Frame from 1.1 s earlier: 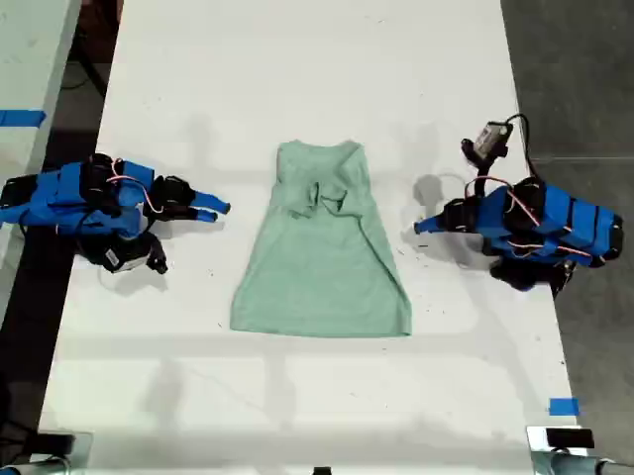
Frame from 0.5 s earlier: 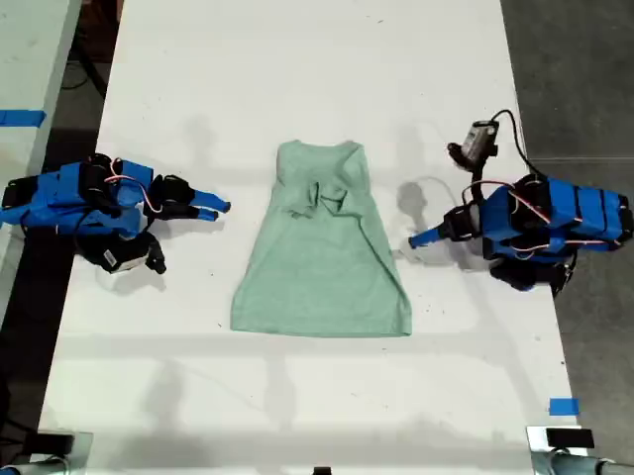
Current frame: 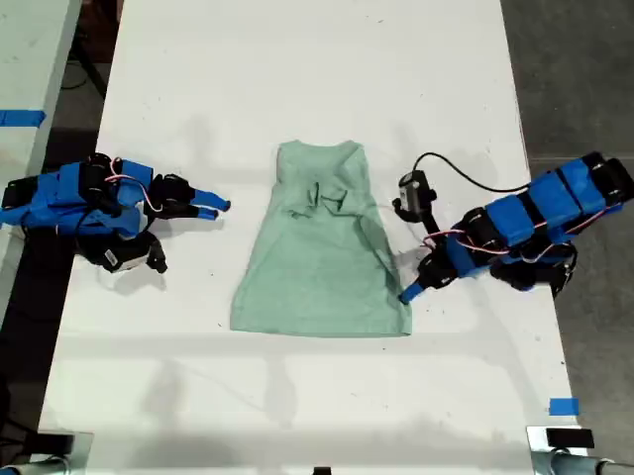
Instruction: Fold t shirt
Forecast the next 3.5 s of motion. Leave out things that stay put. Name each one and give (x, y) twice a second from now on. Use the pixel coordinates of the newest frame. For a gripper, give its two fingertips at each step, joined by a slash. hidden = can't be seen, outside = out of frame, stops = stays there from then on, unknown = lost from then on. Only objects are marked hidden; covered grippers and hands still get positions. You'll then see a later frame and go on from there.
robot's right gripper: (428, 277)/(409, 290) (417, 284)/(400, 294) (420, 284)/(419, 285) (367, 283)/(366, 283) (359, 283)/(341, 290) (417, 248)/(404, 250) (429, 243)/(421, 244) (429, 243)/(421, 243)

